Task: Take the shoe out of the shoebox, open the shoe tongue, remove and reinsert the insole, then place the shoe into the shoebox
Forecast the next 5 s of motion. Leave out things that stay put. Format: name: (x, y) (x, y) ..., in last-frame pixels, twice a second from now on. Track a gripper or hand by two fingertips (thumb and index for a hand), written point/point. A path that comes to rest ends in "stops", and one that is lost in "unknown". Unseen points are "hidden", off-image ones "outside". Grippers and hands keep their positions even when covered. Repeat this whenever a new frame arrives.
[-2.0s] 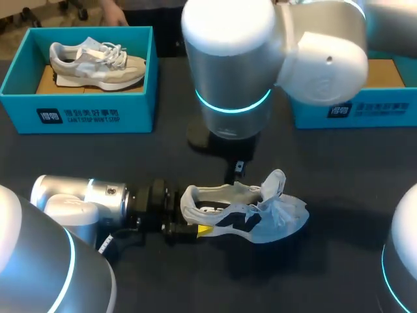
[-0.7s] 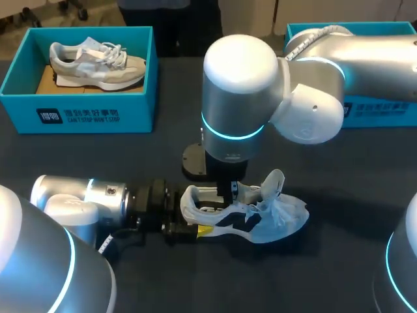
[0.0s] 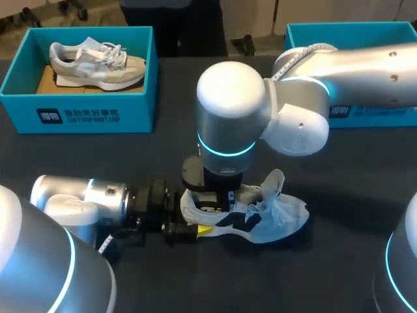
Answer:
black insole with white logo: (244, 216) (244, 216) (244, 216) (244, 216) (244, 215) (243, 213) (241, 210) (238, 208) (236, 208) stops
robot's right gripper: (222, 202)/(222, 202) (237, 205)/(237, 205) (242, 212)/(242, 200) (238, 222)/(238, 210) (237, 223)/(237, 222) (239, 215)/(239, 214) (243, 207)/(243, 206) (228, 203)/(226, 199) (234, 203)/(223, 177) (230, 191)/(221, 176) (220, 187)/(219, 186)

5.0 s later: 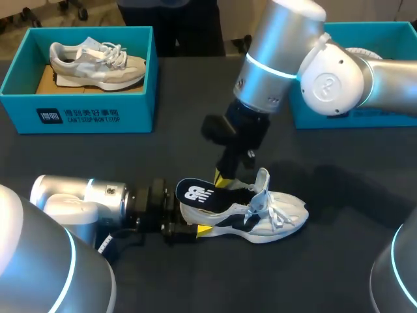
robot's right gripper: (220, 187)/(219, 186) (225, 175)/(224, 174) (221, 183)/(218, 176) (219, 193)/(217, 186) (213, 195)/(213, 195) (218, 184)/(218, 184) (217, 192)/(214, 184) (212, 199)/(210, 195) (214, 187)/(214, 187) (218, 176)/(217, 174) (222, 179)/(209, 166)

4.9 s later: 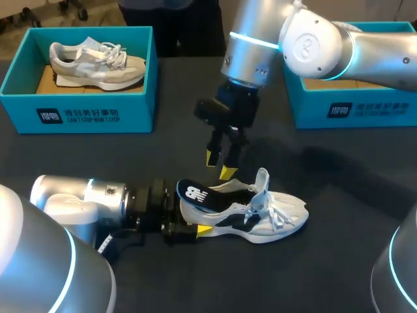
black insole with white logo: (235, 207) (235, 207) (235, 207) (235, 207) (235, 207) (235, 207) (235, 207) (234, 206) (232, 205) (230, 203) (226, 196)
robot's right gripper: (223, 179)/(212, 168) (221, 177)/(207, 164) (217, 177)/(211, 173) (212, 183)/(205, 179) (208, 188)/(201, 185) (211, 189)/(204, 187) (210, 198)/(203, 195) (212, 201)/(207, 200) (205, 195)/(204, 195) (209, 199)/(203, 198) (203, 198)/(203, 197)

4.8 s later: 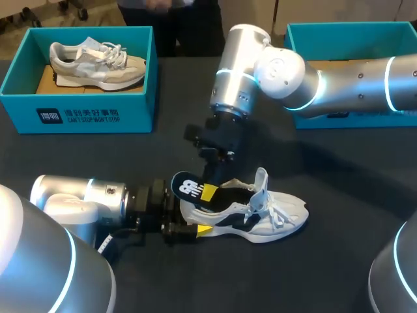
black insole with white logo: (229, 202) (221, 186) (215, 179) (217, 155) (220, 126) (237, 110) (255, 95) (265, 91) (274, 104) (279, 113) (284, 118)
hand on the left: (169, 5)/(163, 11) (124, 18)/(118, 25) outside outside outside outside outside outside outside (214, 3)/(208, 12) (223, 4)/(219, 15)
robot's right gripper: (206, 202)/(204, 201) (198, 178)/(197, 178) (199, 174)/(198, 174) (195, 139)/(194, 139) (204, 114)/(203, 114) (224, 89)/(223, 89) (236, 84)/(236, 84) (252, 80)/(251, 79) (260, 87)/(260, 87) (267, 95)/(267, 95) (274, 99)/(273, 98)

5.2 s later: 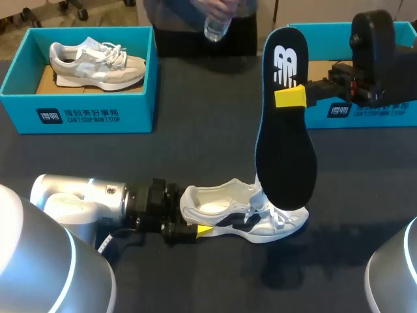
hand on the left: (229, 5)/(226, 18) (220, 13)/(222, 36) (212, 20)/(218, 50) (211, 21)/(208, 53) (180, 13)/(179, 29) (163, 14)/(160, 24) (164, 14)/(160, 23) (219, 15)/(216, 31) (234, 16)/(235, 33) (230, 17)/(233, 34) (233, 20)/(232, 36)
hand on the right: (215, 3)/(210, 10) (214, 9)/(208, 19) (214, 13)/(206, 27) (212, 18)/(204, 29) (208, 20)/(201, 38) (208, 20)/(204, 37) (208, 20)/(206, 37) (211, 27)/(206, 42) (212, 32)/(207, 47) (214, 34)/(208, 51) (219, 31)/(213, 48)
robot's left gripper: (212, 201)/(212, 228) (207, 199)/(207, 228) (196, 198)/(195, 228) (195, 196)/(194, 226) (194, 195)/(194, 224) (189, 194)/(189, 225) (189, 193)/(187, 223) (187, 190)/(185, 219) (196, 171)/(193, 201) (218, 167)/(216, 196) (229, 183)/(230, 202)

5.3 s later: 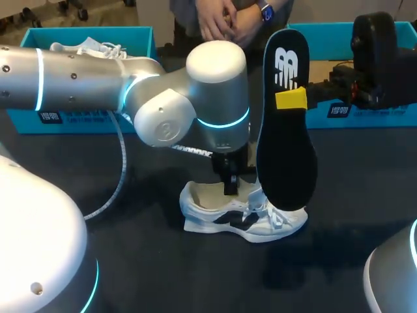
white sneaker with black logo: (244, 210) (235, 200) (223, 201) (224, 206) (225, 208) stops
hand on the left: (235, 22)/(231, 37) (234, 21)/(234, 33) (234, 19)/(235, 30) (232, 16)/(226, 28) (216, 10)/(209, 26) (155, 7)/(151, 19) (118, 15)/(112, 22) (125, 21)/(117, 28) (146, 22)/(136, 30) (139, 18)/(130, 25) (134, 13)/(126, 20)
hand on the right: (223, 29)/(216, 46) (223, 29)/(215, 46) (222, 27)/(214, 44) (221, 22)/(213, 39) (219, 18)/(211, 35) (209, 11)/(205, 27) (213, 13)/(216, 25) (227, 19)/(233, 30) (239, 23)/(247, 35) stops
robot's left gripper: (232, 191)/(232, 197) (226, 186)/(226, 187) (217, 182)/(216, 183) (213, 192)/(213, 193) (224, 192)/(223, 192) (234, 178)/(220, 193) (227, 165)/(206, 188) (226, 154)/(205, 179) (228, 159)/(208, 184) (220, 148)/(202, 174) (214, 144)/(195, 171)

